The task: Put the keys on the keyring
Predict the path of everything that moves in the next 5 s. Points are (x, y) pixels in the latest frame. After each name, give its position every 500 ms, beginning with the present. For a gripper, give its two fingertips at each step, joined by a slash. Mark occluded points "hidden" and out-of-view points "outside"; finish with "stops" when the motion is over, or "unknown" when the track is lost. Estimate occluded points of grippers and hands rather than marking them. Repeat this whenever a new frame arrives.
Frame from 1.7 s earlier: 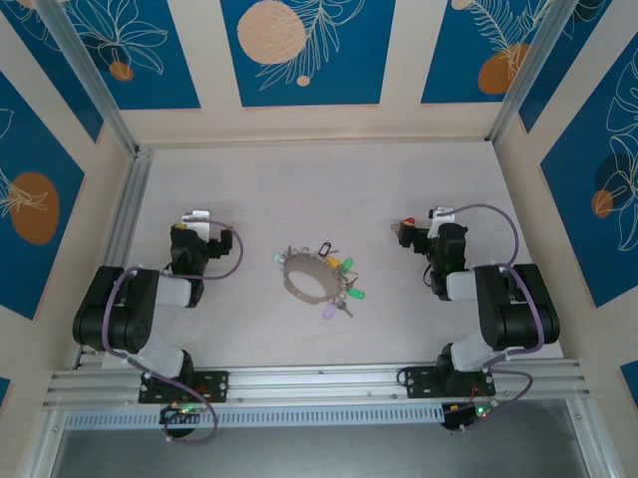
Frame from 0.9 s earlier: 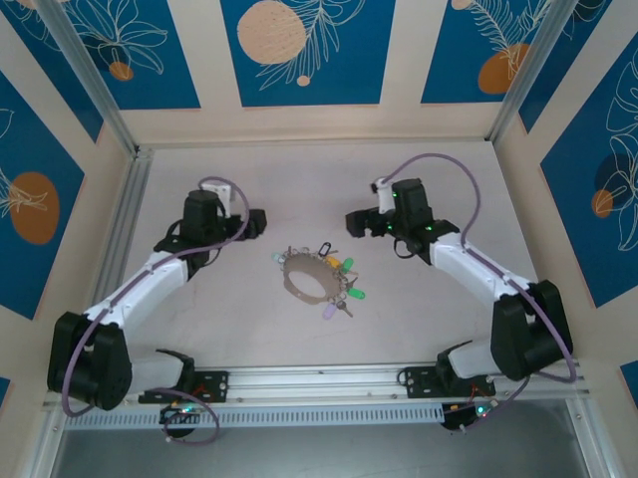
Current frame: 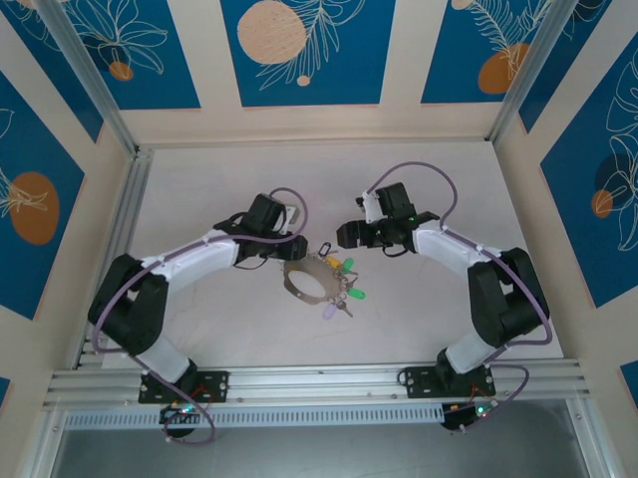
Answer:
large metal keyring with tagged keys: (317, 280) (317, 280) (317, 280) (317, 280) (317, 280) (317, 280) (319, 271) (325, 268) (334, 276) (331, 279) (328, 284)
robot's left gripper: (292, 247)/(305, 249) (313, 246)/(324, 249) (313, 250)/(320, 252) (315, 252)/(320, 254) (317, 253)/(321, 254) (318, 254)/(319, 254) (320, 239)/(320, 239) (324, 250)/(325, 250) (330, 250)/(330, 250) (329, 255)/(329, 255) (327, 259)/(327, 259)
robot's right gripper: (339, 238)/(359, 236) (359, 235)/(381, 238) (364, 235)/(386, 238) (369, 233)/(390, 237) (372, 231)/(393, 236) (375, 229)/(396, 233) (378, 230)/(394, 230) (354, 254)/(360, 243) (342, 263)/(344, 253) (334, 274)/(334, 266) (337, 266)/(337, 256)

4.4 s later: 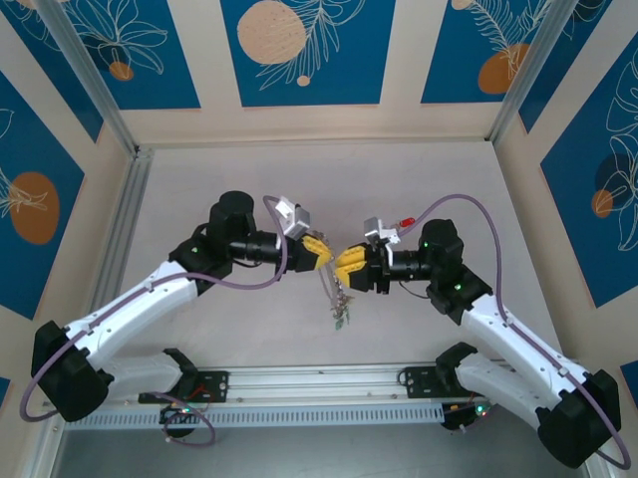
large metal keyring with tagged keys: (331, 279) (328, 284) (325, 289) (323, 293) (322, 295) (322, 298) (320, 293) (321, 286) (323, 283) (319, 277) (316, 272)
robot's left gripper: (329, 254)/(329, 254) (328, 258)/(328, 258) (325, 264)/(325, 264) (323, 269)/(323, 269) (324, 270)/(324, 270) (323, 272)/(323, 272) (323, 271)/(323, 271) (323, 260)/(323, 260) (321, 263)/(321, 263) (319, 258)/(319, 259) (314, 253)/(314, 253)
robot's right gripper: (336, 272)/(336, 264) (336, 266)/(336, 259) (345, 273)/(349, 252) (329, 280)/(332, 261) (331, 274)/(333, 258) (324, 276)/(325, 267) (326, 270)/(326, 270) (336, 246)/(336, 246) (331, 232)/(336, 223) (331, 276)/(335, 254) (362, 220)/(382, 210)

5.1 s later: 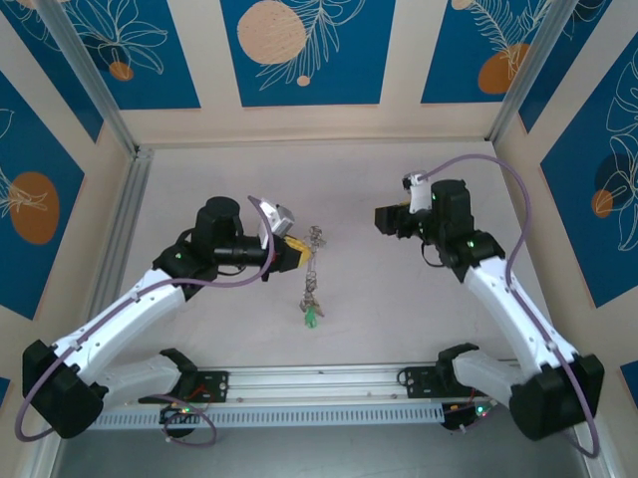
key with red tag: hidden (402, 226) (402, 226) (402, 228) (401, 231) (400, 235) stops
robot's right gripper: (376, 211)/(397, 206) (389, 198)/(408, 198) (381, 207)/(400, 209) (380, 217)/(398, 219) (378, 224)/(396, 224) (382, 227)/(401, 226) (387, 229)/(402, 229) (391, 231)/(399, 230) (390, 230)/(401, 229) (389, 237)/(400, 234) (392, 236)/(400, 234)

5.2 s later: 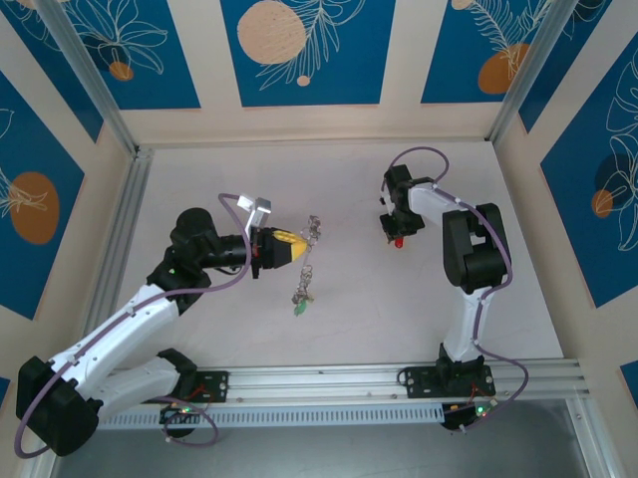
large metal keyring with tagged keys: (307, 263) (308, 263) (309, 264) (309, 263) (308, 262) (308, 262) (306, 264) (299, 270) (295, 274) (295, 279) (296, 282)
key with red tag: (396, 238) (396, 238) (396, 238) (396, 238) (396, 238) (396, 238) (388, 239) (350, 242) (326, 273) (312, 291) (303, 280)
robot's left gripper: (305, 243)/(305, 243) (305, 243)/(305, 243) (306, 243)/(306, 243) (305, 242)/(305, 243) (305, 242)/(305, 242) (305, 242)/(305, 242) (304, 243)/(304, 243) (294, 255)/(294, 256) (293, 260)/(293, 261) stops
robot's right gripper: (392, 236)/(399, 234) (392, 234)/(398, 232) (392, 232)/(397, 230) (392, 232)/(398, 230) (394, 232)/(399, 230) (397, 231)/(398, 231) (391, 226)/(391, 226) (348, 235)/(348, 235) (325, 279)/(325, 279) (313, 288)/(313, 288) (304, 275)/(304, 275)

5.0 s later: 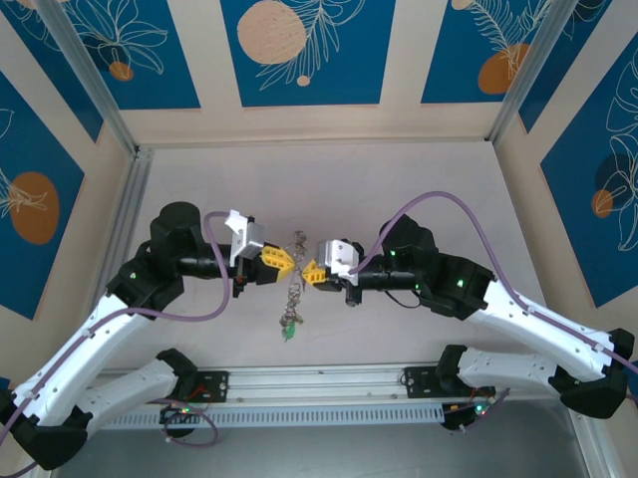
robot's right gripper: (304, 275)/(304, 275) (306, 269)/(306, 269) (307, 271)/(307, 271) (305, 266)/(305, 266) (303, 265)/(303, 265) (300, 266)/(300, 266) (301, 269)/(301, 269) (299, 273)/(299, 273) (300, 288)/(301, 274) (314, 278)/(315, 264) (298, 278)/(298, 268)

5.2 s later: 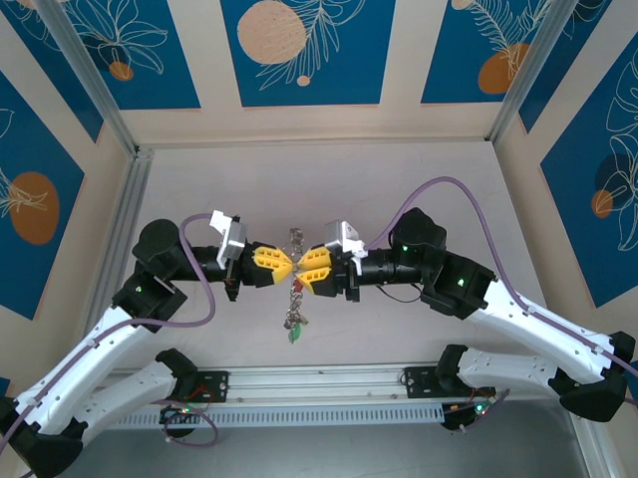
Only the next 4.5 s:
large metal keyring with tagged keys: (295, 281) (295, 282) (297, 280) (305, 268) (310, 262) (309, 264) (308, 266) (311, 273) stops
key with red tag: (298, 284) (297, 284) (301, 282) (309, 271) (313, 265) (312, 268) (311, 271) (314, 274) stops
robot's left gripper: (291, 265)/(291, 265) (292, 266)/(292, 266) (292, 265)/(292, 265) (278, 249)/(281, 265) (289, 254)/(291, 267) (296, 250)/(298, 263) (303, 258)/(303, 259) stops
robot's right gripper: (297, 277)/(298, 267) (295, 273)/(295, 265) (296, 268)/(296, 268) (313, 250)/(313, 250) (307, 254)/(307, 254) (306, 260)/(306, 260) (306, 259)/(306, 259) (313, 267)/(315, 255) (317, 272)/(318, 259) (313, 269)/(313, 263)

